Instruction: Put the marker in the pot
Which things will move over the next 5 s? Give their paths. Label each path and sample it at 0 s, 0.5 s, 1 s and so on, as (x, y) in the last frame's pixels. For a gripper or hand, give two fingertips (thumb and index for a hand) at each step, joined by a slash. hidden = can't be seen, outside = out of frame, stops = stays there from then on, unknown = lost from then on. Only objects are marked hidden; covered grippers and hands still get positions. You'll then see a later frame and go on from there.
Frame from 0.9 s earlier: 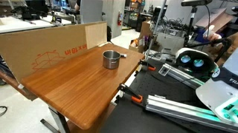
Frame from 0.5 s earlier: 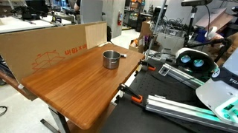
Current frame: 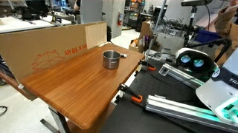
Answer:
human hand: (227, 7)/(220, 13) (224, 5)/(217, 9) (220, 2)/(215, 6) (216, 1)/(211, 3) (203, 9)/(198, 13) (194, 16)/(190, 19) (186, 23)/(182, 25) (183, 25)/(179, 26) (182, 29)/(177, 31) (181, 30)/(176, 30) (183, 27)/(178, 27)
gripper: outside outside outside (142, 13)/(138, 13) (133, 25)/(133, 24) (125, 35)/(124, 37) (122, 41)/(120, 44) (122, 45)/(119, 49) (119, 48)/(116, 52) (118, 52)/(114, 56) (116, 52)/(114, 55)

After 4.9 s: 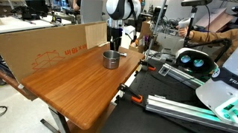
black and white marker: (117, 54) (116, 52) (111, 42) (105, 32) (99, 31) (103, 38) (108, 46) (110, 52) (108, 55) (109, 57) (109, 57)
human hand: (183, 28)/(177, 28) (186, 23)/(181, 23) (199, 12)/(194, 14) (208, 7)/(203, 10) (212, 9)/(206, 13) (208, 15)/(203, 18) (204, 21)/(199, 21) (203, 23)/(197, 20) (205, 20)/(199, 16) (210, 11)/(205, 9) (215, 11)/(209, 12)
gripper: (116, 52)/(114, 55) (114, 52)/(113, 53) (109, 45)/(108, 46) (102, 30)/(101, 30) (96, 27)/(94, 28) (98, 36)/(97, 36) (106, 44)/(105, 45) (106, 51)/(105, 52) (107, 49)/(102, 53) (105, 44)/(99, 48) (103, 35)/(96, 39)

